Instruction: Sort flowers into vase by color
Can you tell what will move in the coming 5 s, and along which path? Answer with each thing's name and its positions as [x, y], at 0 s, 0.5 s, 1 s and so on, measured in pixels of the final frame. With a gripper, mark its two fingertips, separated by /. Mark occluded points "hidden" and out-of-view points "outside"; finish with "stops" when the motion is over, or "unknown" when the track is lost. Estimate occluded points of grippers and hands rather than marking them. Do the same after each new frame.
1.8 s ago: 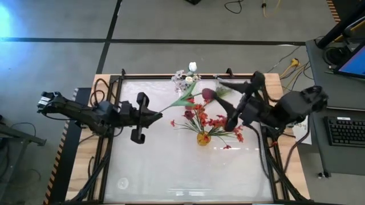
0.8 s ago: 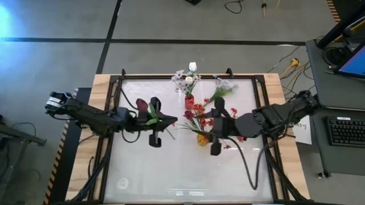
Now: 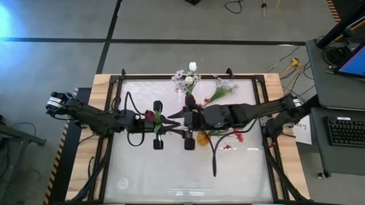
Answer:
dark red tulip: [155, 120] [156, 118] [156, 118] [155, 117] [166, 114] [195, 106] [204, 112] [209, 120] [203, 120] [198, 120] [196, 121]
robot's left gripper: [181, 124]/[181, 124] [180, 118]/[180, 118] [180, 117]/[180, 117] [180, 116]/[180, 116] [179, 113]/[180, 119] [172, 116]/[173, 128] [173, 130]/[172, 141] [178, 133]/[176, 144] [176, 127]/[175, 139] stops
robot's right gripper: [168, 128]/[169, 118] [160, 126]/[161, 115] [158, 127]/[159, 113] [157, 120]/[158, 114] [162, 116]/[162, 115] [189, 106]/[189, 105] [205, 115]/[205, 115] [204, 121]/[204, 121] [198, 123]/[198, 122] [196, 123]/[196, 123] [198, 124]/[199, 119]

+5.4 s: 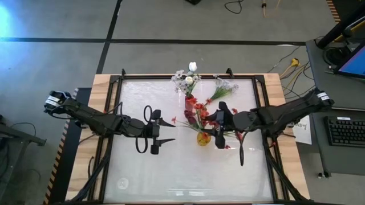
pale lavender flower sprig: [221, 91] [221, 91] [221, 91] [221, 91] [221, 91] [221, 91] [221, 91] [222, 91] [226, 81] [230, 69] [234, 57]
red glass vase: [189, 102] [189, 102] [189, 102] [189, 102] [189, 102] [189, 102] [189, 102] [189, 102] [187, 99] [185, 94] [182, 90]
robot's left gripper: [176, 127]/[175, 138] [175, 126]/[175, 138] [166, 112]/[166, 124] [163, 92]/[165, 103] [157, 88]/[159, 98] [149, 81]/[153, 91] [149, 81]/[153, 91] [149, 81]/[153, 91] [150, 81]/[154, 91] [150, 79]/[154, 89] [154, 80]/[157, 90]
robot's right gripper: [201, 129]/[202, 120] [209, 123]/[211, 113] [223, 75]/[229, 70] [227, 65]/[231, 62] [216, 85]/[216, 83] [218, 93]/[217, 91] [216, 96]/[215, 90] [217, 99]/[216, 93] [217, 98]/[216, 95] [222, 87]/[222, 87] [229, 62]/[229, 62]

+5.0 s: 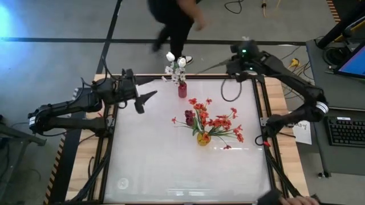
pale lavender flower sprig: [234, 57] [235, 47] [222, 53] [208, 62] [207, 64] [206, 55] [197, 38] [180, 32] [187, 44] [194, 48] [201, 49]
robot's left gripper: [154, 80]/[157, 90] [164, 82]/[165, 93] [178, 75]/[178, 87] [188, 79]/[189, 90] [187, 85]/[187, 86] [188, 80]/[188, 80] [164, 48]/[164, 48] [165, 54]/[165, 54] [176, 67]/[176, 67] [180, 71]/[180, 71] [178, 69]/[179, 73]
robot's right gripper: [229, 62]/[229, 62] [225, 52]/[225, 52] [212, 62]/[212, 62] [199, 70]/[199, 71] [197, 71]/[196, 71] [197, 72]/[195, 71] [197, 70]/[196, 68] [195, 69]/[196, 60] [182, 71]/[182, 60] [174, 67]/[175, 58] [179, 63]/[179, 63]

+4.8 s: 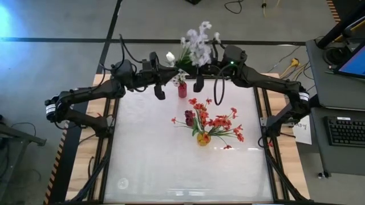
pale lavender flower sprig: [196, 50] [208, 48] [213, 44] [212, 46] [208, 50] stops
robot's left gripper: [179, 70]/[179, 71] [172, 75]/[173, 83] [164, 93]/[165, 100] [164, 95]/[166, 100] [172, 92]/[177, 99] [174, 89]/[181, 98] [175, 89]/[182, 99] [177, 87]/[185, 96] [180, 83]/[188, 91] stops
robot's right gripper: [177, 63]/[177, 63] [190, 61]/[190, 61] [203, 56]/[203, 56] [201, 59]/[201, 59] [198, 62]/[199, 62] stops

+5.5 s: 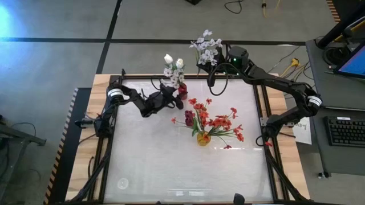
pale lavender flower sprig: [206, 51] [205, 56] [204, 60] [204, 64] [203, 67] [202, 63] [198, 62] [197, 63] [195, 65] [192, 68] [189, 71]
robot's right gripper: [197, 64]/[197, 64] [194, 68]/[194, 68] [194, 73]/[194, 73] [193, 75]/[194, 75] [191, 76]/[191, 76] [192, 75]/[192, 75] [188, 74]/[188, 74] [188, 74]/[188, 74] [186, 76]/[186, 76] [185, 79]/[185, 78] [183, 82]/[183, 82]

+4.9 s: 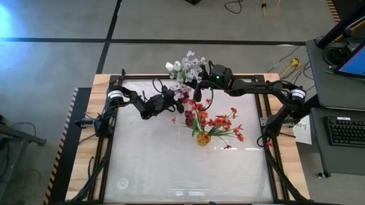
pale lavender flower sprig: [189, 71] [189, 71] [191, 74] [193, 75] [192, 72] [189, 74] [188, 75] stops

